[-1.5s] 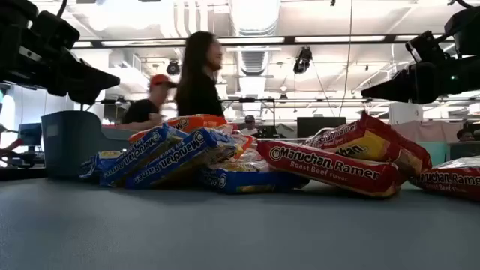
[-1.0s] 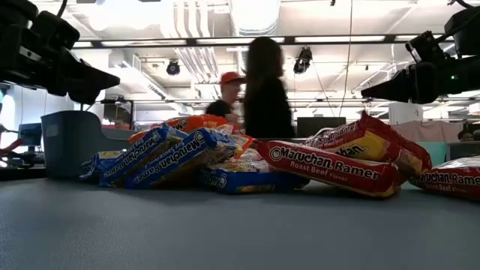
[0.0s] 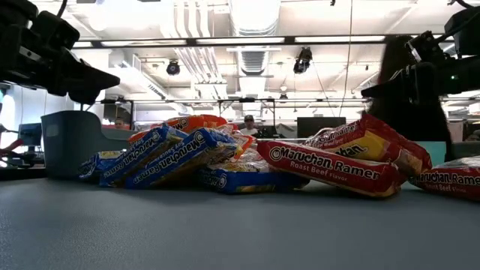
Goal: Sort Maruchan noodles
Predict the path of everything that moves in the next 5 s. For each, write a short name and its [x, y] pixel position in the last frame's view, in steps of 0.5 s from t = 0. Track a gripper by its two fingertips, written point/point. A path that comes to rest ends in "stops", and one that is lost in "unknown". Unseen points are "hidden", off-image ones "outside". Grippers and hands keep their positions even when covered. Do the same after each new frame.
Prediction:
robot's left gripper: [118, 83]/[118, 83] [118, 83]/[118, 83] [118, 83]/[118, 83] [121, 47]/[121, 47] [124, 23]/[124, 23] [134, 25]/[134, 25] [137, 21]/[137, 21] outside [158, 18]/[158, 18] [152, 8]/[152, 8] [154, 11]/[154, 11]
robot's right gripper: [361, 109]/[361, 108] [361, 109]/[361, 108] [361, 108]/[361, 108] [361, 107]/[360, 107] [360, 103]/[361, 107] [356, 64]/[356, 68] [338, 28]/[338, 31] outside [306, 33]/[308, 37] [321, 54]/[324, 57] [327, 77]/[343, 89]

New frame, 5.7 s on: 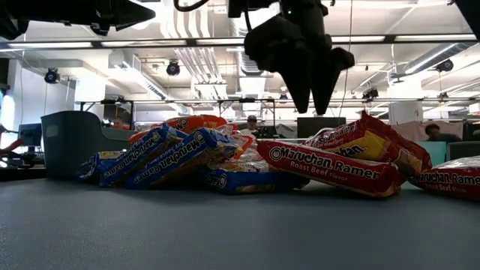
robot's left gripper: [156, 15]/[156, 15] [157, 18]/[157, 18] [166, 24]/[166, 24] [189, 48]/[189, 48] [199, 41]/[199, 41] [175, 28]/[175, 28] [162, 27]/[162, 27] [159, 27]/[159, 27] stops
robot's right gripper: [306, 114]/[322, 115] [282, 109]/[295, 108] [254, 100]/[256, 99] [300, 100]/[301, 100] [314, 107]/[320, 112] [311, 104]/[313, 106] [295, 91]/[310, 104] [307, 128]/[325, 130] [335, 154]/[347, 148] [340, 145]/[341, 145] [305, 70]/[305, 70]

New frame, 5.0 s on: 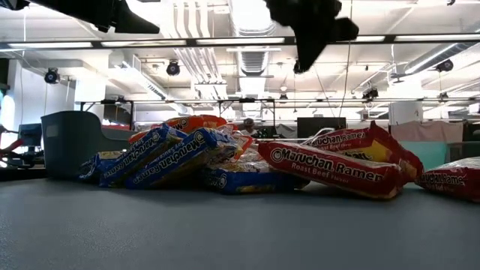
red ramen packet: [363, 151] [363, 151] [364, 153] [367, 157] [342, 136] [301, 92] [293, 124] [285, 157] [283, 164] stops
red ramen packet: [332, 170] [332, 170] [334, 168] [339, 163] [337, 172] stops
robot's right gripper: [305, 70]/[305, 70] [300, 71]/[314, 79] [341, 154]/[350, 146] [344, 175]/[351, 164] [338, 157]/[338, 157] [291, 67]/[291, 67] [280, 58]/[280, 58] [299, 101]/[303, 103] [305, 136]/[325, 143] [314, 161]/[330, 159] [307, 169]/[319, 168]

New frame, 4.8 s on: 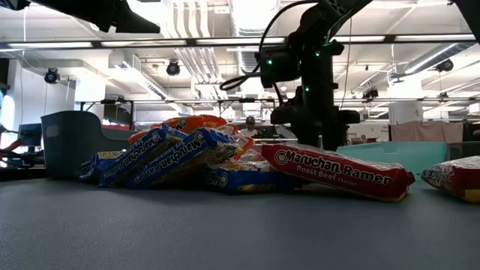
red ramen packet: [283, 164] [283, 164] [283, 164] [283, 164] [283, 164] [283, 164] [277, 162] [270, 162] [275, 167] stops
blue ramen packet: [182, 159] [182, 159] [182, 159] [182, 159] [182, 159] [182, 159] [178, 159] [172, 160] stops
blue ramen packet: [145, 155] [145, 155] [145, 155] [145, 155] [145, 155] [145, 155] [140, 156] [132, 156] stops
blue ramen packet: [253, 178] [253, 178] [253, 178] [253, 178] [253, 178] [253, 178] [249, 178] [242, 178] stops
blue ramen packet: [111, 166] [111, 166] [111, 166] [111, 166] [111, 166] [111, 166] [106, 166] [99, 167] stops
orange ramen packet: [180, 131] [180, 131] [180, 131] [180, 131] [180, 131] [180, 131] [174, 132] [167, 133] stops
orange ramen packet: [221, 148] [221, 148] [221, 148] [221, 148] [221, 148] [221, 148] [216, 148] [211, 149] stops
robot's left gripper: [159, 31]/[159, 31] [160, 32]/[160, 32] [161, 31]/[161, 31] [167, 27]/[167, 27] [172, 29]/[172, 29] [172, 29]/[172, 29] [172, 29]/[172, 29] [172, 30]/[172, 30] [172, 30]/[172, 30] [206, 42]/[206, 42] [260, 114]/[260, 114]
robot's right gripper: [311, 169]/[326, 167] [308, 168]/[309, 167] [300, 125]/[300, 125] [324, 147]/[326, 147] [308, 159]/[324, 164] [279, 165]/[304, 177] [278, 165]/[285, 169] [277, 154]/[277, 154] [286, 134]/[286, 134] [303, 151]/[304, 151] [304, 121]/[309, 126]

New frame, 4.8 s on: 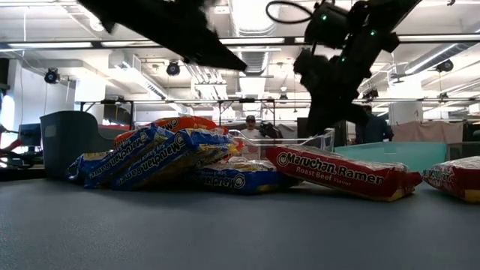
red ramen packet: [275, 167] [275, 167] [275, 166] [276, 165] [274, 157] [273, 144] [281, 119] [282, 97] [273, 115] [265, 134] [262, 141]
blue ramen packet: [172, 160] [171, 161] [167, 163] [163, 164] [157, 166] stops
blue ramen packet: [132, 156] [131, 156] [126, 156] [121, 156] [115, 157] [114, 157] [109, 157] stops
blue ramen packet: [242, 178] [241, 178] [237, 176] [234, 174] [227, 171] [229, 174] [231, 177] stops
blue ramen packet: [99, 167] [98, 167] [93, 167] [87, 168] [79, 168] stops
orange ramen packet: [167, 133] [164, 133] [156, 134] [147, 135] [138, 137] stops
orange ramen packet: [211, 149] [209, 151] [203, 152] [197, 154] [192, 154] [195, 154] [205, 153] stops
robot's left gripper: [248, 73]/[248, 73] [259, 151]/[259, 151] [244, 169]/[244, 169] [240, 175]/[240, 175] [235, 180]/[235, 180] [239, 167]/[239, 167] [228, 67]/[228, 67] [191, 29]/[191, 29] [182, 35]/[182, 35] [183, 36]/[183, 36] [182, 41]/[182, 41]
robot's right gripper: [307, 132]/[309, 134] [301, 138]/[313, 148] [287, 149]/[307, 164] [279, 165]/[301, 179] [256, 154]/[274, 173] [265, 149]/[272, 156] [276, 104]/[283, 109] [284, 101]/[291, 103] [273, 123]/[281, 124] [259, 133]/[267, 135] [258, 140]/[266, 141]

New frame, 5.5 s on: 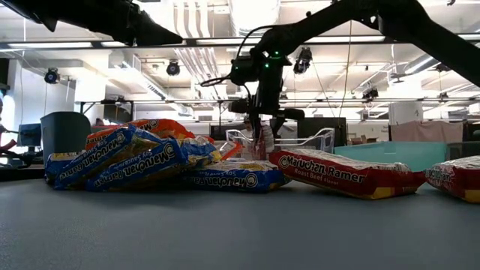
red ramen packet: [261, 145] [260, 147] [259, 149] [255, 147] [251, 147] [248, 149] stops
robot's left gripper: [182, 41]/[182, 41] [182, 41]/[182, 41] [182, 41]/[182, 41] [182, 41]/[182, 41] [182, 41]/[182, 41] [182, 41]/[182, 41] [182, 41]/[182, 41] [182, 41]/[182, 41] [182, 42]/[182, 42] [182, 43]/[182, 43] [191, 29]/[191, 29]
robot's right gripper: [257, 143]/[267, 144] [255, 143]/[270, 144] [249, 142]/[264, 144] [253, 142]/[260, 143] [242, 137]/[253, 139] [234, 133]/[248, 137] [229, 130]/[242, 135] [234, 121]/[248, 125] [222, 89]/[235, 92] [226, 78]/[235, 84] [260, 62]/[261, 70]

